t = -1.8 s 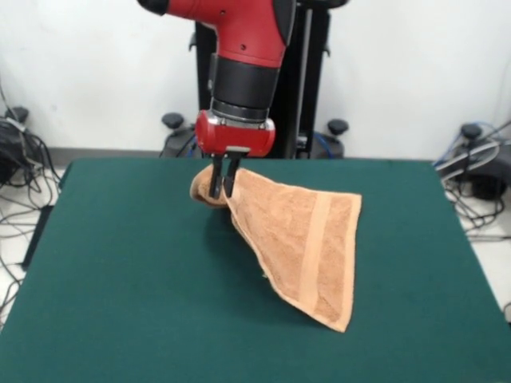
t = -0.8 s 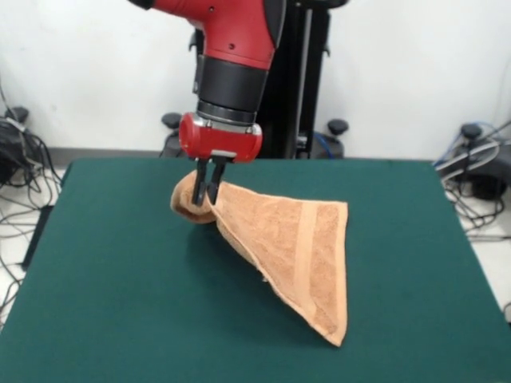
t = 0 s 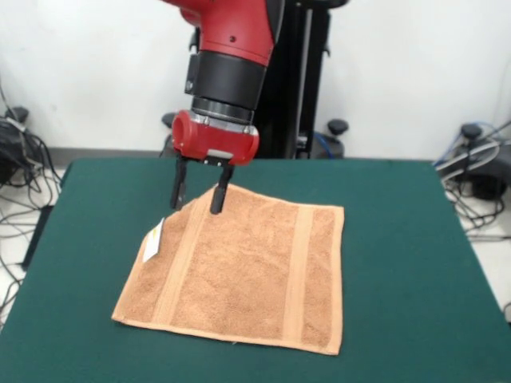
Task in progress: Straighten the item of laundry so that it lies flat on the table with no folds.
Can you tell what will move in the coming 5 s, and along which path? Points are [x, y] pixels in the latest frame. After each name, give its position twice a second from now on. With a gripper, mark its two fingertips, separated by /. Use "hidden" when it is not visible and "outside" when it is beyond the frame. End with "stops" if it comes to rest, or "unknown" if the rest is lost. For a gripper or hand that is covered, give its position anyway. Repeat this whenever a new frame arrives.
gripper: [213, 212]/[186, 209] [201, 210]/[174, 206] [185, 211]/[157, 208] [226, 226]/[199, 223] [278, 240]/[254, 239] [260, 249]/[235, 247] [256, 255]/[232, 253] [281, 262]/[257, 259] [284, 266]/[259, 262] [294, 272]/[269, 268] [315, 274]/[290, 270]

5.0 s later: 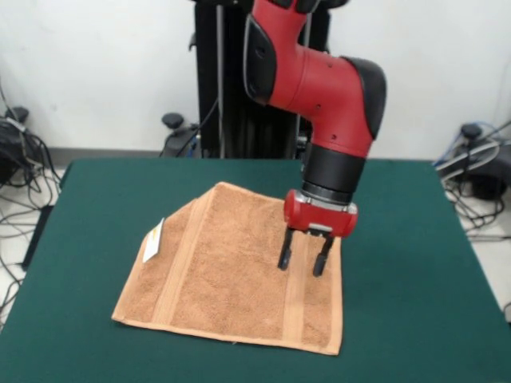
gripper: [316, 274]/[291, 270] [333, 282]/[307, 279] [351, 286]/[326, 284] [366, 282]/[341, 281] [372, 276]/[348, 276] [369, 276]/[346, 275] [365, 276]/[341, 275] [355, 276]/[331, 274] [339, 274]/[315, 272] stops

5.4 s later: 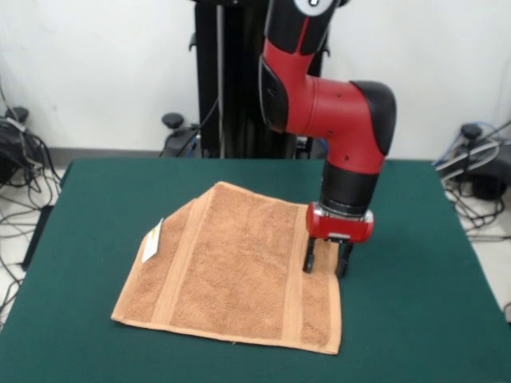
orange towel: [240, 271] [240, 271] [240, 271] [240, 271] [240, 271] [241, 272] [241, 272] [241, 272] [245, 272] [255, 273] [274, 274]
gripper: [338, 275]/[314, 272] [338, 275]/[315, 273] [338, 276]/[315, 275] [339, 277]/[315, 275] [339, 277]/[315, 276] [327, 277]/[327, 277] [327, 277]/[327, 277] [328, 277]/[328, 277] [332, 278]/[332, 278] [342, 279]/[342, 279] [362, 281]/[361, 281]

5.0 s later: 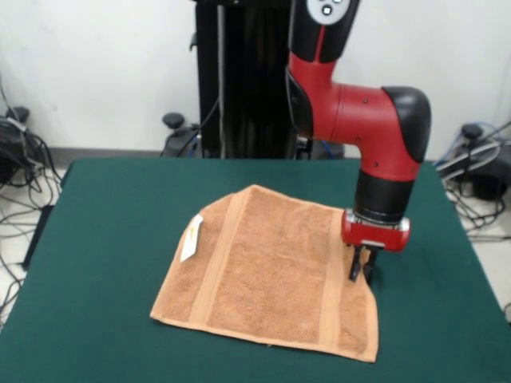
orange towel: [276, 274] [278, 274] [295, 274] [323, 274] [329, 274] [338, 276] [353, 275] [362, 276] stops
gripper: [363, 281]/[363, 281] [365, 281]/[365, 281] [382, 281]/[382, 281] [412, 281]/[412, 281] [418, 282]/[418, 282] [428, 283]/[428, 283] [443, 279]/[443, 279] [453, 282]/[453, 282] [463, 283]/[441, 281] [463, 283]/[434, 281] [450, 265]/[422, 263]

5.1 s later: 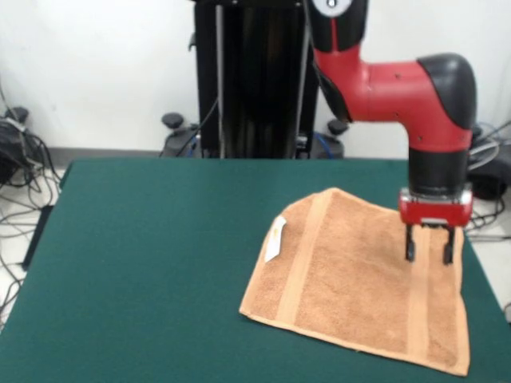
gripper: [450, 264]/[422, 263] [393, 253]/[365, 252] [348, 247]/[322, 244] [327, 234]/[304, 231] [313, 229]/[291, 226] [302, 229]/[279, 226] [294, 229]/[270, 226] [289, 236]/[266, 232] [288, 248]/[265, 245] stops

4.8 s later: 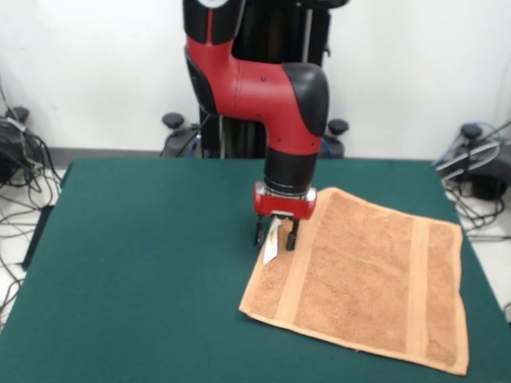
orange towel: [362, 278] [362, 278] [360, 276] [359, 276] [354, 274] [343, 272] [331, 271] [318, 271] [308, 269] [301, 269] [287, 268]
gripper: [288, 249]/[265, 247] [287, 249]/[268, 247] [279, 249]/[279, 249] [279, 248]/[279, 248] [273, 246]/[273, 246] [261, 245]/[261, 245] [248, 247]/[248, 247] [234, 249]/[234, 249] [226, 243]/[226, 243] [219, 240]/[219, 240] [199, 237]/[199, 237]

